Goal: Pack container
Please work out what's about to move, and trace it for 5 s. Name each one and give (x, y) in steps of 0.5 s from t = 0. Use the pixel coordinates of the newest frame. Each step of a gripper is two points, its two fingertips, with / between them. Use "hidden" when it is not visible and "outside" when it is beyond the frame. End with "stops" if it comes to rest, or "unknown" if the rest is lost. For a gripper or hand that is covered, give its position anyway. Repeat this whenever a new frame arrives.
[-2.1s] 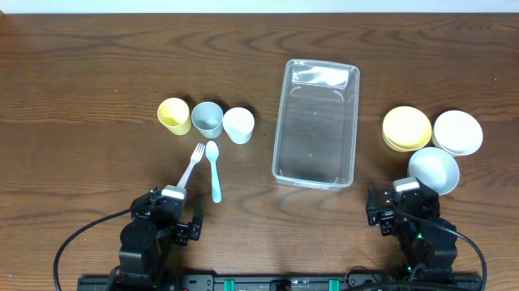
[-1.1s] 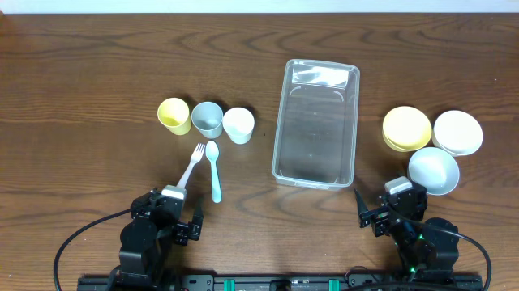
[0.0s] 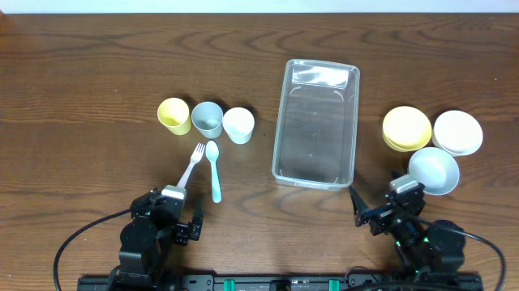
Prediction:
light blue bowl: (433, 171) hidden (433, 171) (430, 168) (411, 153) (392, 137) (352, 112) (317, 95) (315, 101) (311, 100) (311, 100)
robot's right gripper: (350, 188)/(389, 172) (366, 145)/(409, 139) (397, 123)/(439, 138) (440, 161)/(471, 188) (438, 203)/(438, 203) (430, 168)/(430, 168) (359, 106)/(359, 106) (328, 93)/(339, 97) (436, 74)/(464, 92) (468, 139)/(486, 160) (464, 158)/(477, 180)

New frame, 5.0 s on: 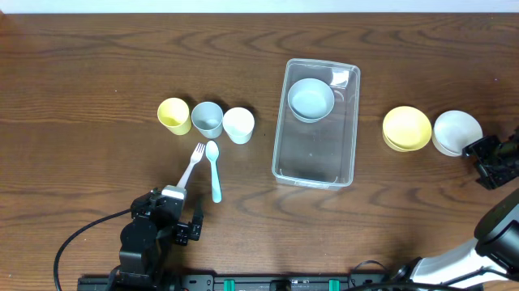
white bowl: (457, 133) (457, 131) (456, 132) (463, 130) (451, 91) (329, 85) (311, 98) stops
yellow bowl: (406, 129) (406, 129) (406, 129) (406, 129) (405, 129) (405, 129) (405, 129) (405, 129) (405, 129) (393, 109) (364, 81)
robot's right gripper: (463, 158)/(476, 179) (461, 155)/(473, 175) (466, 147)/(477, 166) (466, 162)/(466, 163) (466, 94)/(466, 94) (345, 95)/(345, 95) (322, 93)/(336, 98) (430, 100)/(454, 117) (413, 129)/(426, 139) (425, 128)/(425, 128) (377, 89)/(377, 89)

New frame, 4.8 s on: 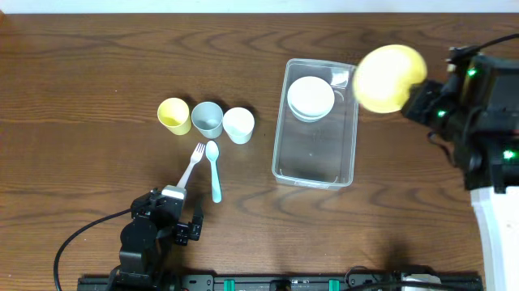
yellow bowl: (389, 78) (326, 85) (318, 91) (311, 96) stops
yellow cup: (174, 116) (174, 116) (174, 116) (174, 116) (174, 116) (174, 116) (174, 116) (173, 113) (196, 105) (306, 132) (312, 146)
robot's left gripper: (158, 189)/(198, 200) (158, 189)/(198, 200) (158, 189)/(198, 200) (158, 189)/(198, 199) (173, 186)/(212, 200) (149, 127)/(196, 133) (134, 121)/(172, 109) (159, 130)/(161, 130) (180, 93)/(181, 93) (304, 125)/(305, 126) (293, 136)/(307, 147)
robot's right gripper: (411, 89)/(411, 89) (345, 92)/(345, 92) (328, 100)/(350, 108) (430, 88)/(460, 118) (439, 92)/(468, 124) stops

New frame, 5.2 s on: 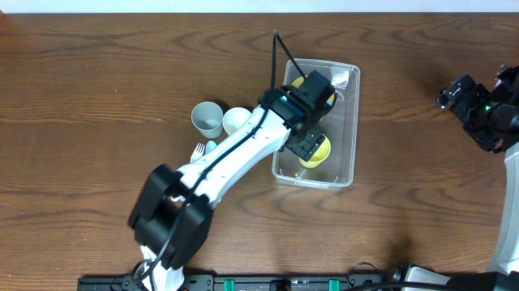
yellow cup: (314, 150) (314, 150) (314, 150) (314, 150) (314, 150) (308, 158) (302, 155) (304, 156) (304, 156) (306, 157) (308, 160)
grey-blue cup: (208, 120) hidden (213, 114) (228, 97) (317, 151) (313, 158) (303, 149) (305, 152) (304, 151) (306, 153) (309, 156)
white cup: (238, 125) (238, 125) (239, 125) (240, 126) (240, 126) (240, 126) hidden (247, 125) (268, 123) (286, 132) (302, 145)
light blue spoon: (214, 171) (214, 171) (214, 175) (213, 187) stops
robot's left gripper: (287, 130)/(310, 149) (201, 89)/(238, 103) (189, 131)/(206, 131) (210, 95)/(211, 95) (315, 142)/(315, 143) (291, 146)/(309, 165) (229, 96)/(262, 112) (226, 126)/(247, 132) (243, 114)/(244, 115) (306, 145)/(307, 146) (298, 151)/(299, 151)

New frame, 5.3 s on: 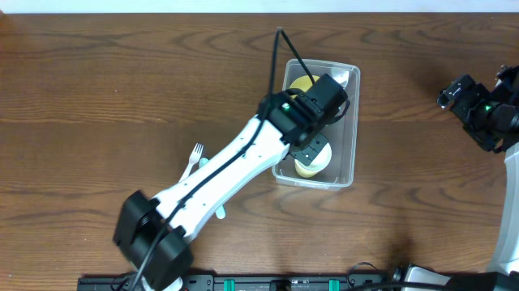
light blue spoon: (212, 188) (212, 188) (212, 188) (212, 188) (212, 188) (212, 188) (209, 190) (230, 174) (284, 158) (320, 151) (331, 148)
robot's left gripper: (301, 143)/(302, 143) (299, 150)/(299, 151) (286, 139)/(310, 159) (280, 125)/(306, 144) (241, 128)/(273, 150) (188, 167)/(222, 169) (196, 185)/(212, 183) (215, 190)/(216, 190) (296, 137)/(297, 138) (320, 153)/(321, 154) (345, 134)/(345, 134)

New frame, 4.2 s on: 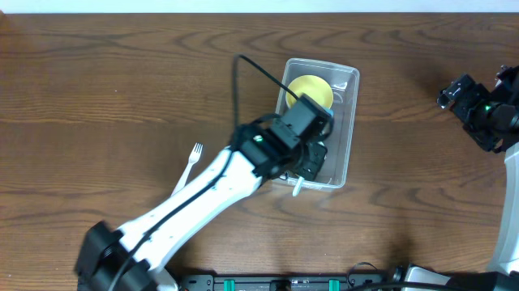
light blue spoon: (313, 153) (324, 150) (335, 146) (335, 146) (328, 148) (323, 150) (323, 150) (323, 150) (323, 150) (323, 150) hidden
white fork: (188, 172) (188, 172) (188, 172) (188, 172) (188, 172) (188, 172) (190, 173) (206, 162) (265, 133) (320, 146) (340, 146)
robot's left gripper: (314, 154)/(314, 154) (331, 143)/(332, 143) (343, 138)/(344, 139) (333, 124)/(357, 138) (239, 107)/(271, 124) (191, 148)/(216, 152) (186, 168)/(205, 170) (196, 164)/(199, 164) (272, 116)/(274, 117) (325, 153)/(326, 154) (343, 140)/(345, 142)

